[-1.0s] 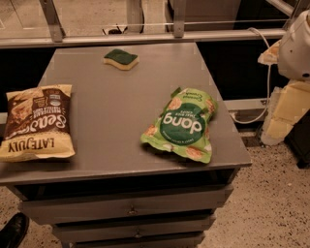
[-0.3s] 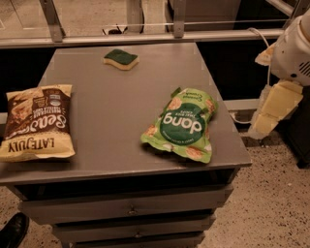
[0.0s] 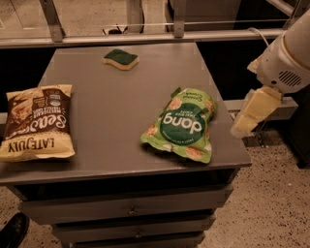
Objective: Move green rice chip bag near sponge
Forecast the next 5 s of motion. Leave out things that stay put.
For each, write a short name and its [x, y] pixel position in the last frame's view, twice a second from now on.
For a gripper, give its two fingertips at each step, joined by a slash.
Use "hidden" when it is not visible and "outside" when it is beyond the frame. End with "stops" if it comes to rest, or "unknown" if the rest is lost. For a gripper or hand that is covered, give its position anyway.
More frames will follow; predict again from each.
green rice chip bag: [182, 125] [182, 125] [182, 125] [177, 126] [164, 127] [164, 121] [170, 108] [167, 100] [161, 80] [164, 49] [170, 41]
robot gripper: [237, 134]/[246, 98] [215, 131]/[225, 102] [196, 126]/[206, 101] [182, 121]/[189, 102] [171, 114]/[175, 107] [174, 98]/[176, 95] [180, 82]/[181, 79] [178, 75]/[180, 72] [174, 58]/[176, 55] [179, 31]/[180, 28] [185, 27]/[186, 24]

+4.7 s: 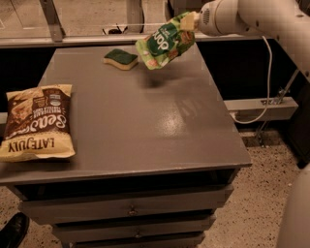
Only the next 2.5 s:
green rice chip bag: [166, 41] [172, 40] [169, 44] [161, 49] [158, 53] [159, 54]
robot gripper: [181, 25]/[182, 22] [187, 27]/[188, 24] [184, 32]/[185, 29] [176, 37]/[177, 34] [168, 40]/[177, 36] [163, 36]/[177, 37]

